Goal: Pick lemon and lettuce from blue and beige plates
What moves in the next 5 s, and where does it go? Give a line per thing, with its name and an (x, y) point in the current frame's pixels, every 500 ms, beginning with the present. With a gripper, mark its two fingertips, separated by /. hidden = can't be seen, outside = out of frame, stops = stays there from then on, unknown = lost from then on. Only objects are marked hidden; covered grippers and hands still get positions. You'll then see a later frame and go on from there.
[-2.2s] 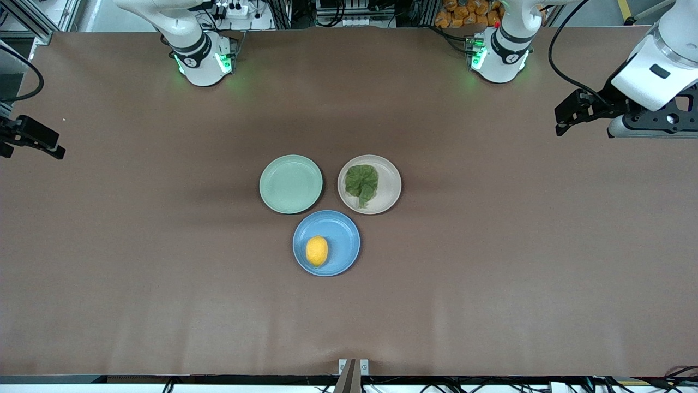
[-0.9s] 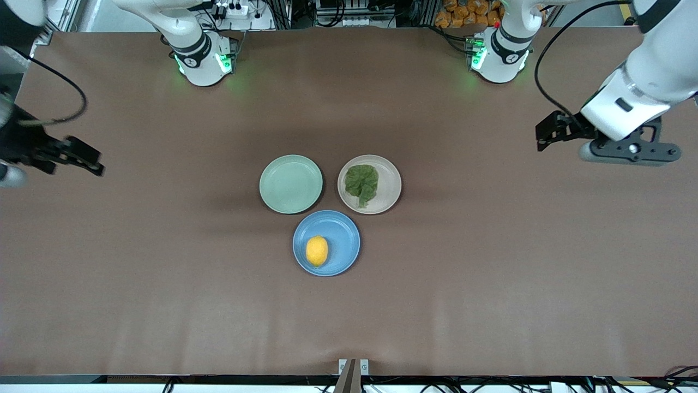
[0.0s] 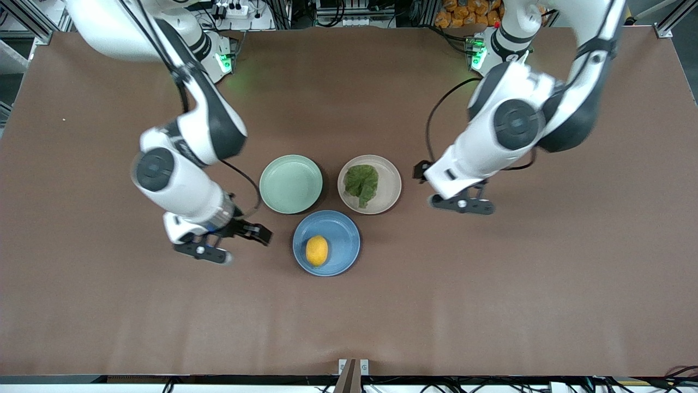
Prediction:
yellow lemon: (316, 251) (316, 251) (316, 251) (316, 251) (315, 252) (313, 255) (294, 258) (251, 250) (201, 238) (165, 230) (148, 227)
green lettuce leaf: (361, 183) (361, 183) (361, 183) (361, 183) hidden hidden hidden hidden hidden hidden (481, 243)
robot's left gripper: (422, 181)/(458, 186) (388, 192)/(421, 196) (361, 191)/(391, 194) (353, 183)/(381, 187) (352, 185)/(380, 189) (349, 185)/(376, 189) (355, 188)/(365, 189) (359, 190)/(360, 190) (380, 203)/(381, 204) (431, 232)/(433, 232) (476, 248)/(478, 248)
robot's right gripper: (235, 234)/(265, 242) (283, 239)/(310, 249) (299, 245)/(326, 254) (301, 245)/(328, 254) (304, 245)/(328, 252) (308, 247)/(326, 254) (296, 253)/(314, 261) (233, 237)/(253, 242) (184, 229)/(206, 230) (151, 227)/(173, 226) (137, 223)/(158, 222)

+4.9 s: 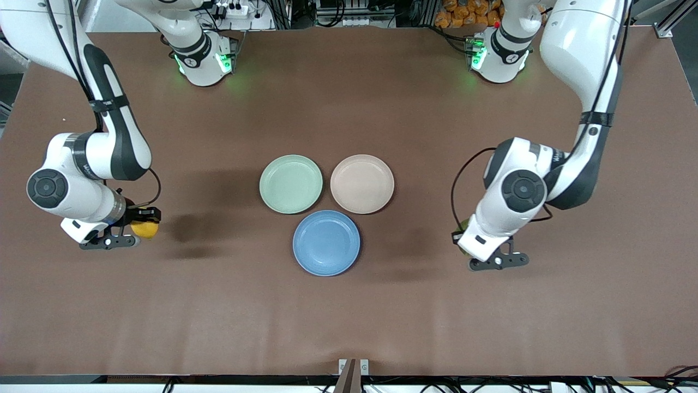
yellow lemon: (145, 226) (159, 228) stops
green lettuce leaf: (476, 242) (501, 247) (496, 257) (491, 261) stops
robot's left gripper: (469, 246)/(471, 246) (500, 253)/(502, 253) (499, 255)/(511, 255) (493, 253)/(526, 253) (498, 221)/(533, 221) (509, 197)/(544, 195) (520, 197)/(558, 195) (537, 177)/(580, 174) (544, 169)/(589, 167) (552, 146)/(599, 146) (547, 128)/(594, 128)
robot's right gripper: (135, 222)/(156, 220) (152, 226)/(171, 224) (152, 229)/(175, 227) (126, 220)/(157, 219) (99, 208)/(135, 206) (57, 169)/(99, 166) (17, 147)/(65, 146) (3, 147)/(53, 147) (2, 149)/(53, 149) (4, 149)/(54, 150) (9, 150)/(58, 151)

